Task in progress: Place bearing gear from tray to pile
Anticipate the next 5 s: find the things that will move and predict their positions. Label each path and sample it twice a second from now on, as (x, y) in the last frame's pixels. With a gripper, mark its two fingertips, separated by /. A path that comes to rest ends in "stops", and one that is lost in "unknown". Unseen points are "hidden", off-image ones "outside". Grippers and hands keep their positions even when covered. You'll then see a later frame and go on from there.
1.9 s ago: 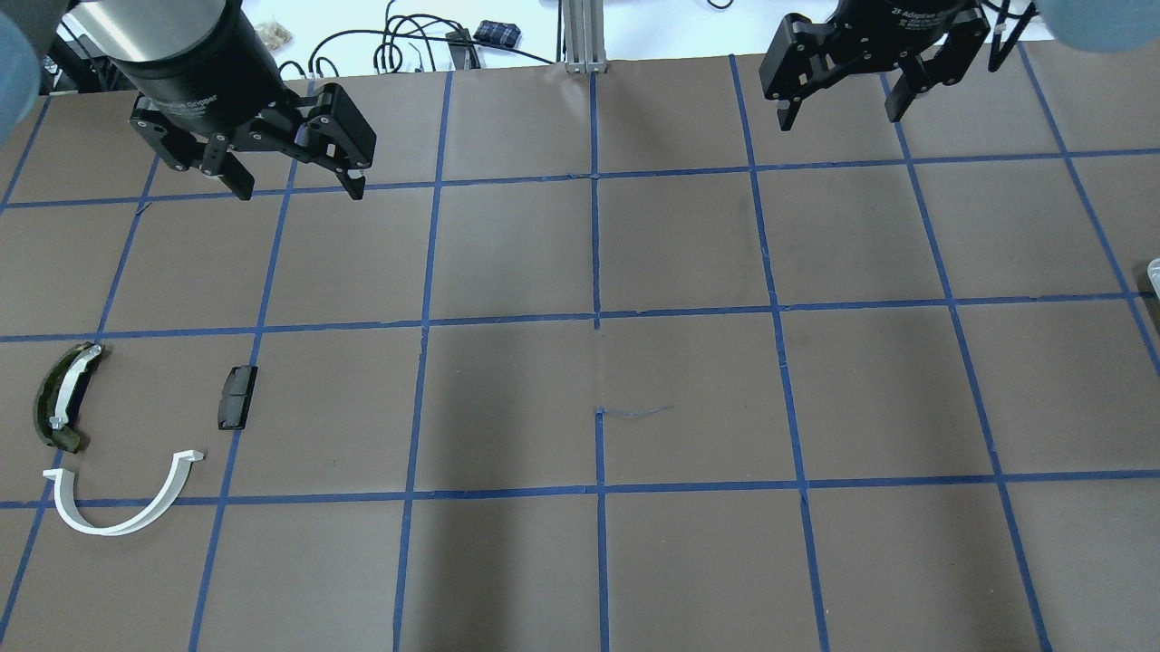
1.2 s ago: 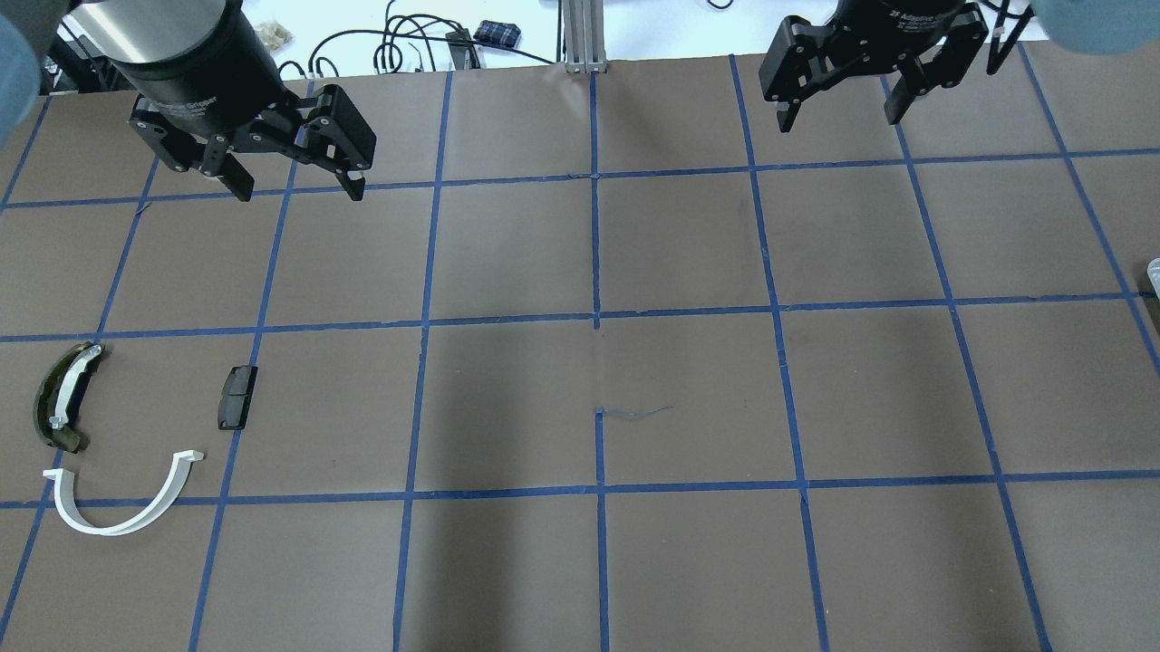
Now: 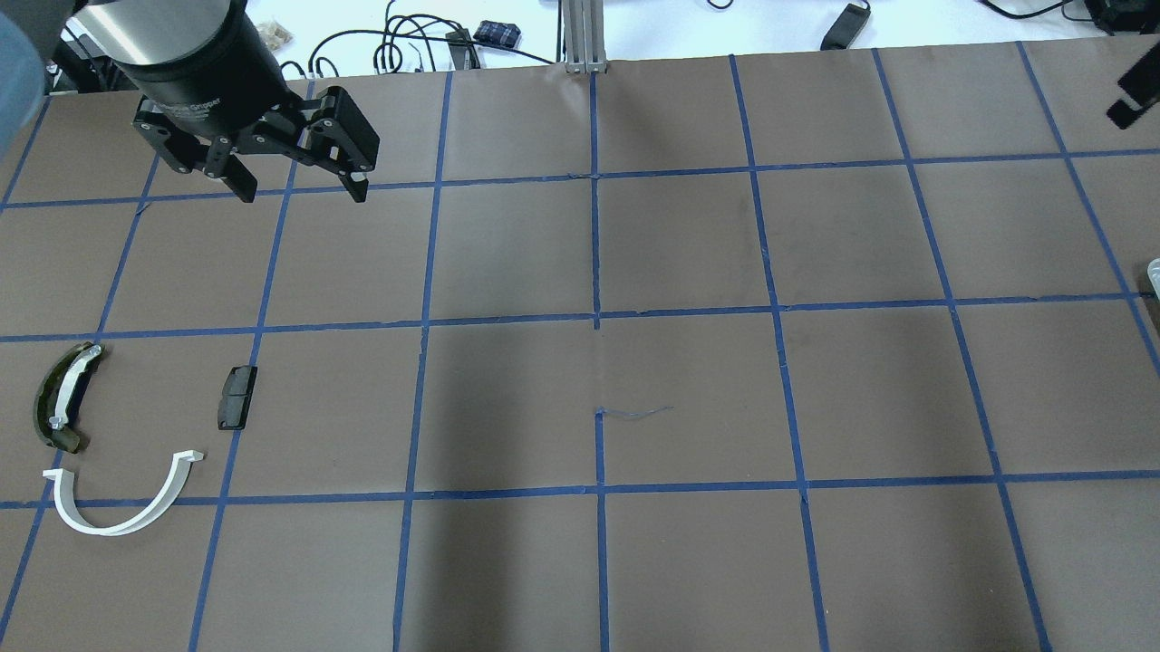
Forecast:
robot's right gripper: (1116, 115)/outside outside outside outside outside outside outside outside outside (1071, 200)/(1087, 193) (773, 200)/(792, 197)

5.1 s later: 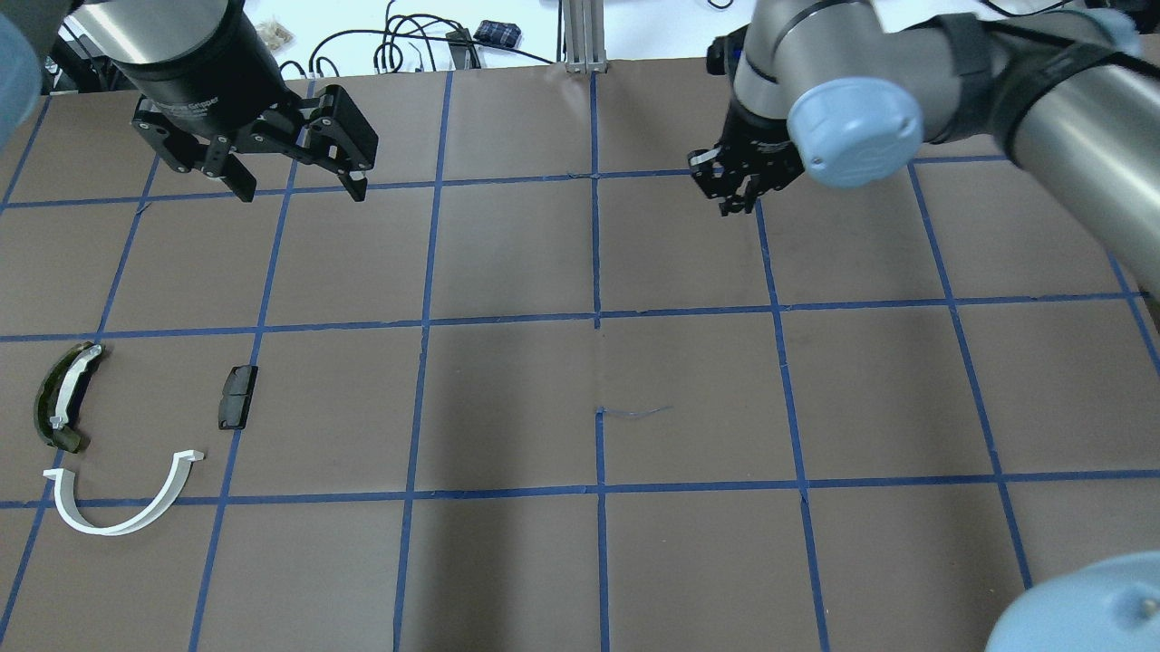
small black bearing gear: (736, 208) (645, 270) (594, 312) (583, 321) stops
robot's left gripper: (258, 194)/(359, 193) (258, 195)/(359, 193) (259, 195)/(360, 194) (263, 195)/(363, 194) (307, 217)/(399, 213) (449, 264)/(529, 254) (521, 309)/(587, 297) (549, 329)/(611, 318) (552, 328)/(613, 318) (553, 327)/(608, 318) (559, 326)/(603, 318)
robot's right gripper: (733, 208)/(752, 206) (618, 273)/(635, 273) (591, 309)/(607, 309) (578, 304)/(617, 303) (682, 225)/(755, 217) (898, 163)/(983, 151) (1126, 200)/outside outside outside outside outside

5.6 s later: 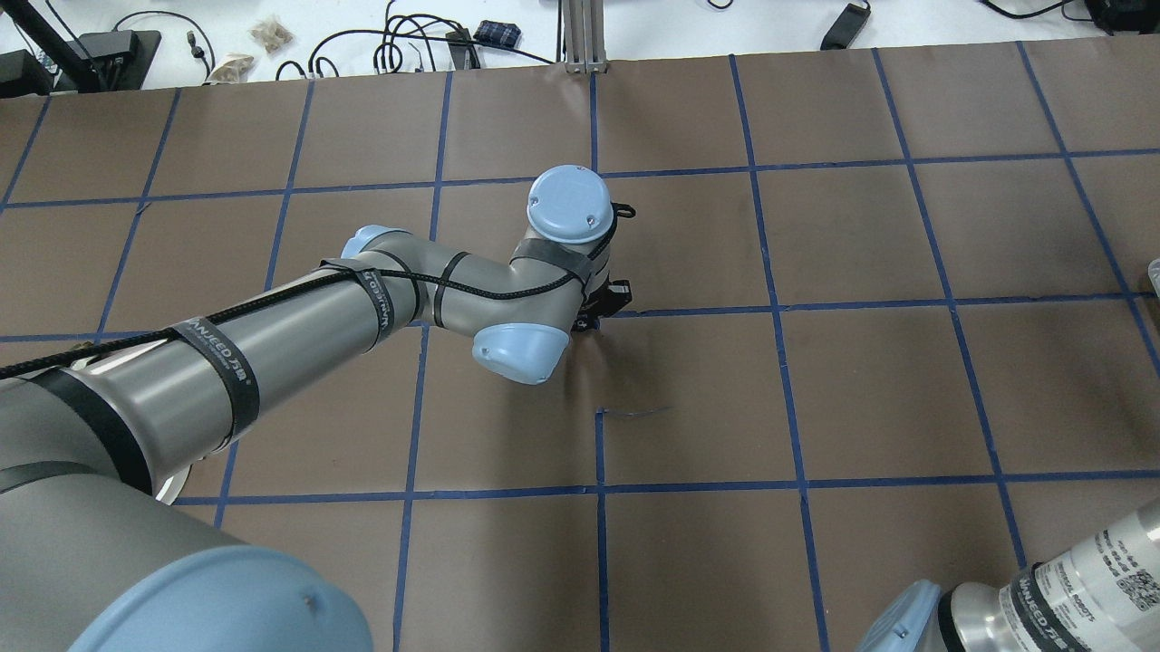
small black bearing gear: (580, 324) (566, 319) (445, 305) (273, 307) (133, 342) (137, 381) (152, 395) stops
small black bearing gear: hidden hidden hidden hidden hidden (867, 224) (681, 286) (591, 314) stops
robot's left gripper: (570, 323)/(591, 320) (568, 317)/(584, 314) (447, 304)/(463, 304) (261, 298)/(276, 301) (116, 340)/(131, 344) (131, 381)/(146, 384) (136, 380)/(165, 386) (138, 313)/(184, 327) (210, 273)/(256, 290) (309, 268)/(359, 279) (456, 291)/(511, 290)
robot's right gripper: outside outside outside outside (1098, 184)/(1118, 181) (858, 221)/(879, 221) (664, 289)/(681, 291) (592, 309)/(607, 313) (585, 291)/(636, 301) (653, 204)/(733, 212) (773, 137)/(873, 141)

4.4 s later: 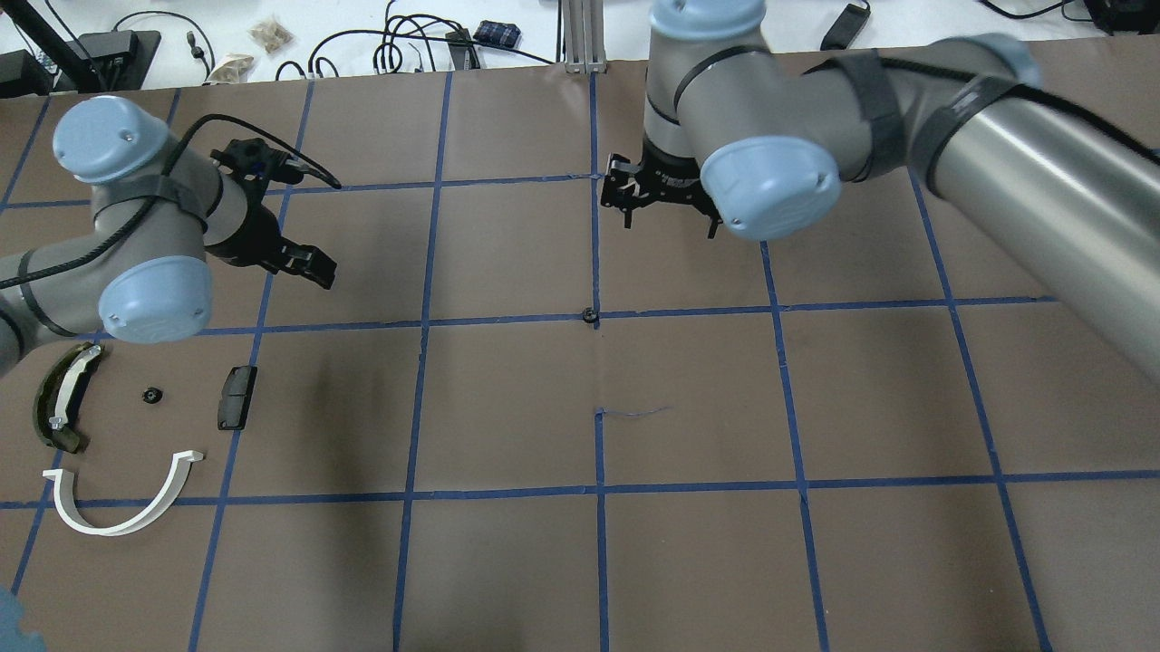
small black bearing gear: (589, 315) (589, 315) (589, 315) (589, 315) (589, 315) (589, 315) (586, 312) (493, 299) (305, 302) (174, 351) (166, 383)
robot's left gripper: (285, 269)/(334, 282) (429, 285)/(484, 287) (536, 301)/(594, 294) (570, 309)/(609, 304) (570, 313)/(607, 308) (572, 313)/(605, 308) (579, 310)/(595, 308) (503, 284)/(519, 284) (298, 298)/(313, 302) (154, 352)/(168, 356) (164, 380)/(176, 383)
robot's right gripper: (636, 219)/(712, 229) (749, 147)/(846, 152) (819, 123)/(922, 121) (822, 123)/(927, 120) (820, 124)/(924, 121) (813, 129)/(914, 127) (798, 124)/(898, 124) (798, 124)/(898, 124) (797, 125)/(897, 125) (793, 129)/(892, 130) (791, 137)/(890, 137)

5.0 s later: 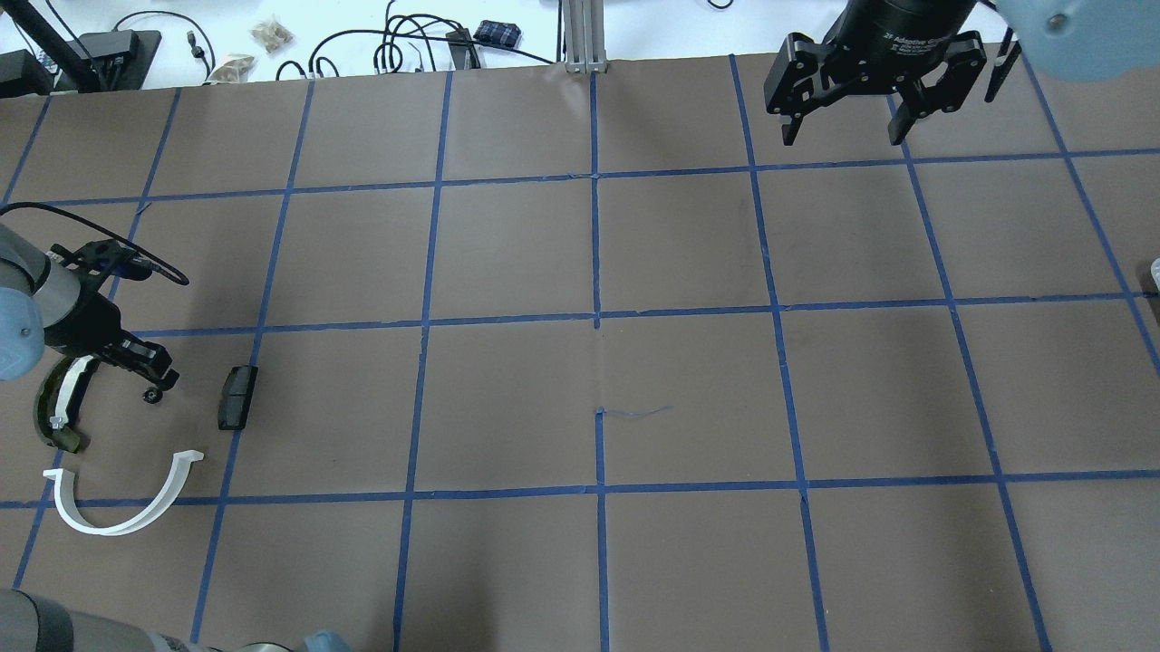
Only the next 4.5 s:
robot's left gripper: (162, 378)/(175, 381) (171, 389)/(183, 392) (170, 389)/(182, 392) (163, 384)/(177, 388) (149, 358)/(189, 368) (214, 295)/(266, 311) (285, 260)/(353, 270) (297, 222)/(385, 230) (278, 208)/(373, 216) (269, 213)/(366, 221)

